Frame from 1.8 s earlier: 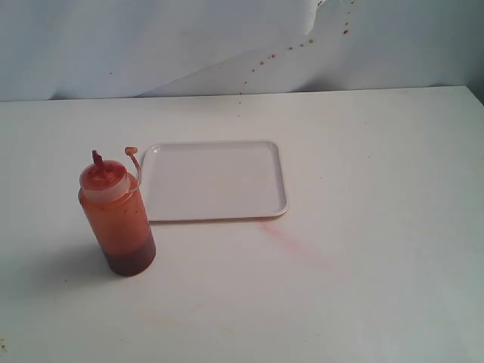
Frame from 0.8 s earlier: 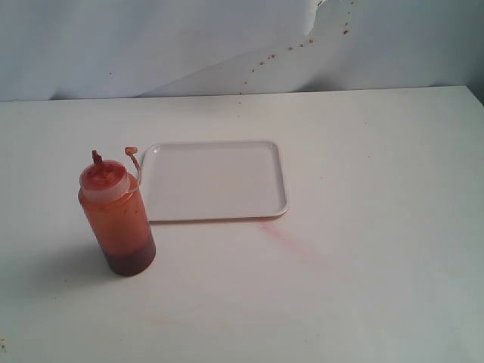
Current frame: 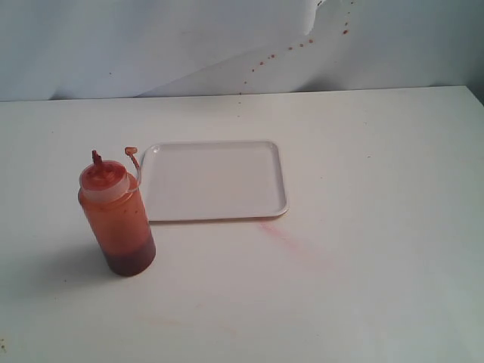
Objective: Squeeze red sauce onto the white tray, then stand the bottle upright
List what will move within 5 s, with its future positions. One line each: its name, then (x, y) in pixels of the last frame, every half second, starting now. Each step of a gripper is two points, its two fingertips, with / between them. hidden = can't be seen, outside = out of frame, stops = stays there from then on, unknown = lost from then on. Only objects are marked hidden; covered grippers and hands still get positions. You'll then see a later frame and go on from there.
robot's left gripper: outside outside (112, 185)/(112, 185) (86, 214)/(86, 214) (70, 249)/(70, 249) (98, 271)/(109, 281) (91, 245)/(128, 272) (111, 225)/(139, 263) (129, 211)/(157, 253) (125, 214)/(154, 254) (132, 222)/(150, 251)

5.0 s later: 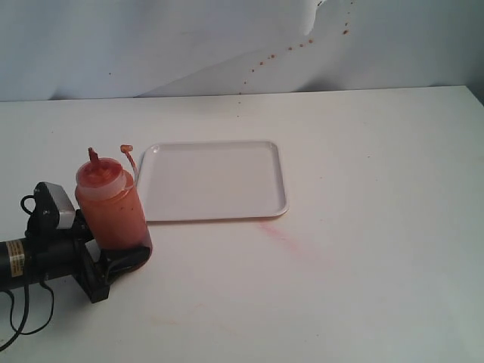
red sauce squeeze bottle: (114, 216) (114, 216) (111, 211) (78, 164) (61, 103) (109, 79) (128, 91) (129, 92) (130, 93) (134, 103) (131, 101)
robot's left gripper: (132, 222)/(150, 251) (132, 222)/(150, 251) (131, 221)/(150, 250) (111, 175)/(136, 204) (42, 109)/(83, 121) (84, 85)/(118, 116) (92, 87)/(121, 123) (92, 87)/(121, 123) (96, 87)/(123, 124) (98, 91)/(125, 128) (104, 99)/(129, 135)
robot's right gripper: outside outside outside outside outside outside outside outside outside outside (466, 73)/(466, 73)

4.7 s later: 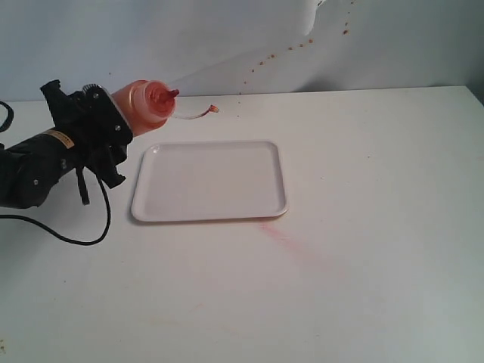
red sauce squeeze bottle: (137, 110) (128, 95) (135, 71) (152, 56) (166, 65) (171, 64) (172, 61) stops
robot's left gripper: (104, 101)/(129, 137) (104, 94)/(127, 132) outside/(94, 41) (145, 6)/(131, 36) (169, 18)/(153, 42) (172, 16)/(157, 39) (172, 7)/(157, 31) stops
robot's right gripper: outside (406, 66)/(406, 66) (289, 102)/(289, 102) (291, 66)/(293, 65) (220, 118)/(253, 92) (185, 77)/(220, 52) (179, 81)/(212, 64) (161, 91)/(185, 77) (163, 90)/(186, 75) (160, 90)/(187, 75) (156, 95)/(190, 70)

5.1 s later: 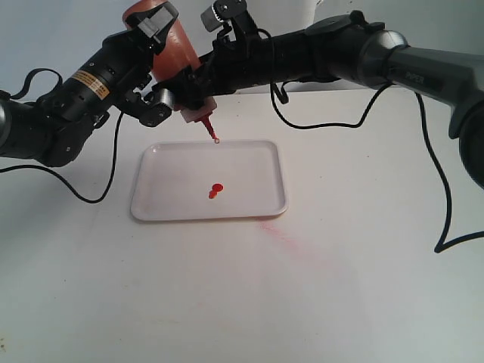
red sauce squeeze bottle: (173, 60) (173, 60) (173, 60) (173, 60) (159, 51) (144, 69) (110, 78) (71, 117) (82, 171) (101, 204) (104, 212)
robot's left gripper: (173, 8)/(158, 31) (173, 8)/(158, 31) (173, 8)/(157, 31) (173, 7)/(157, 31) outside/(138, 29) (109, 30)/(123, 68) (89, 76)/(130, 98) (76, 131)/(119, 143) (107, 183)/(132, 210) (131, 224)/(146, 259) (131, 222)/(146, 258)
robot's right gripper: (155, 93)/(189, 69) (155, 91)/(188, 67) (161, 87)/(183, 71) (154, 90)/(189, 69) (177, 87)/(203, 63) (286, 96)/(286, 96) (286, 166)/(286, 166) (293, 135)/(293, 135) (291, 104)/(291, 104) stops

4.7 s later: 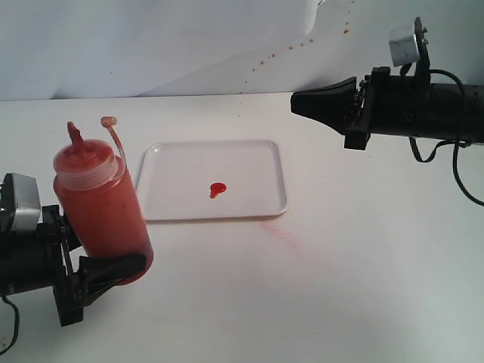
red sauce squeeze bottle: (104, 210) (105, 213) (112, 228) (114, 224) (117, 226) (118, 228) (119, 232) (116, 236) stops
robot's left gripper: (131, 224)/(146, 260) (131, 223)/(146, 260) (136, 240)/(150, 276) (132, 226)/(149, 260) (135, 233)/(152, 265) (136, 234)/(152, 267) (138, 241)/(154, 274) (136, 235)/(156, 275) (133, 232)/(157, 276) (114, 221)/(141, 264) (118, 232)/(141, 276)

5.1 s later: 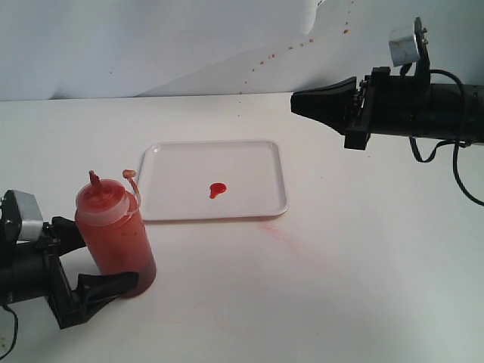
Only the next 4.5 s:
robot's left gripper: (114, 233)/(139, 277) (99, 237)/(128, 276) (80, 243)/(113, 282) (27, 198)/(72, 226) (30, 125)/(30, 125) (9, 113)/(9, 113) outside outside stops

